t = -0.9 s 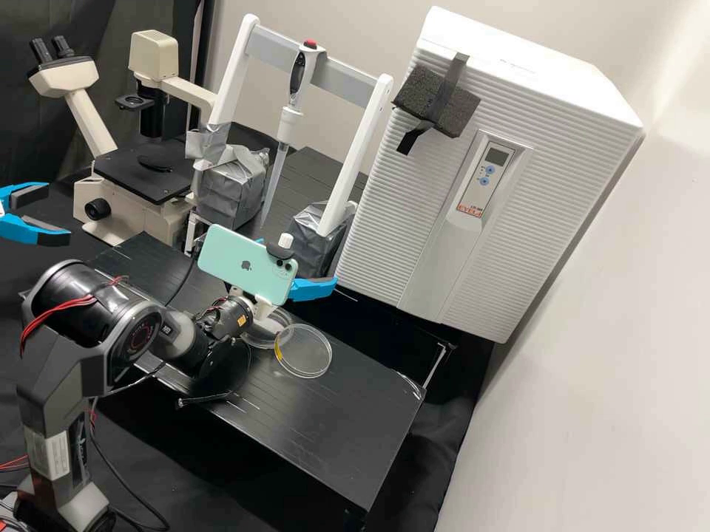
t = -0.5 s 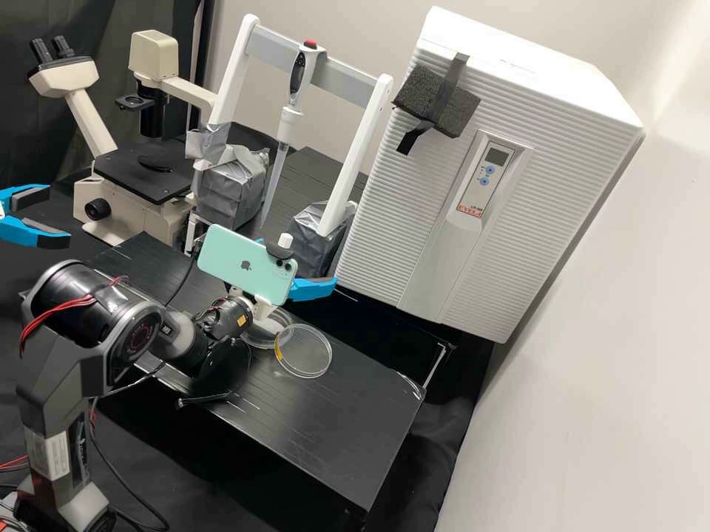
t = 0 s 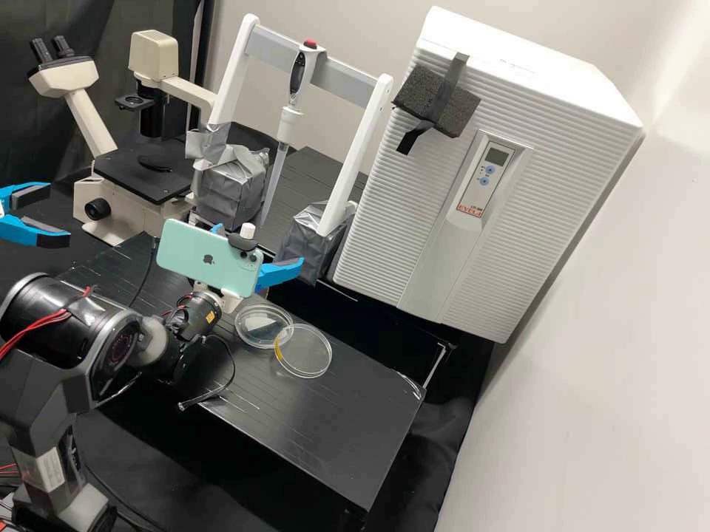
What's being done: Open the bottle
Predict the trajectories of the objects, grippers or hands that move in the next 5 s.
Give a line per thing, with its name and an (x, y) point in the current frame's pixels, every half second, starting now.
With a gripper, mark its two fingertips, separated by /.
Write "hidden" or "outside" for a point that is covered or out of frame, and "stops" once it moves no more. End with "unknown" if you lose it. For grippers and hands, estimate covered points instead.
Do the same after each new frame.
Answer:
robot's right gripper: (304, 264)/(215, 225) (293, 280)/(206, 241) (269, 261)/(245, 250) (271, 258)/(247, 248) (271, 259)/(247, 248) (265, 256)/(241, 246) (265, 255)/(241, 245) (261, 241)/(236, 230) (217, 254)/(189, 245) (208, 269)/(181, 260) (239, 279)/(141, 253)

